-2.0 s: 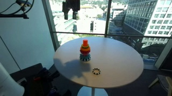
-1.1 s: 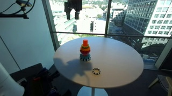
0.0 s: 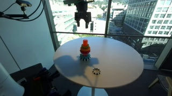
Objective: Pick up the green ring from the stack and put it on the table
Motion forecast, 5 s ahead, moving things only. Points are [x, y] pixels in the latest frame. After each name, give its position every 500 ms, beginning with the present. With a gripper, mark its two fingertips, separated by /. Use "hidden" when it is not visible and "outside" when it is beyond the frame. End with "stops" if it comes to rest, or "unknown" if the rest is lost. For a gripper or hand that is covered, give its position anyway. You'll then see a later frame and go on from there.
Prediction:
green ring: [85, 46] [85, 46] [85, 46] [85, 46] [85, 46] [85, 46] [85, 46] [85, 46] [85, 46] [85, 42] [85, 37]
gripper: [86, 28]/[79, 27] [87, 31]/[80, 30] [86, 34]/[79, 32] [87, 39]/[80, 36] [86, 42]/[80, 39] [86, 45]/[80, 41] [87, 47]/[80, 43] [87, 49]/[81, 45] [86, 48]/[82, 46] [87, 45]/[82, 42] [87, 38]/[83, 36]

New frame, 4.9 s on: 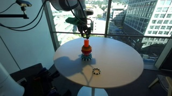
green ring: [85, 37] [80, 37] [76, 39] [74, 45] [76, 48] [78, 51] [78, 52] [79, 53] stops
gripper: [87, 39]/[83, 37] [83, 37]/[78, 35] [78, 42]/[73, 39] [76, 48]/[71, 45] [77, 51]/[73, 48] [80, 53]/[76, 51] [80, 55]/[76, 53] [81, 56]/[75, 52] [81, 52]/[76, 49] [81, 48]/[75, 45] [85, 43]/[79, 40]

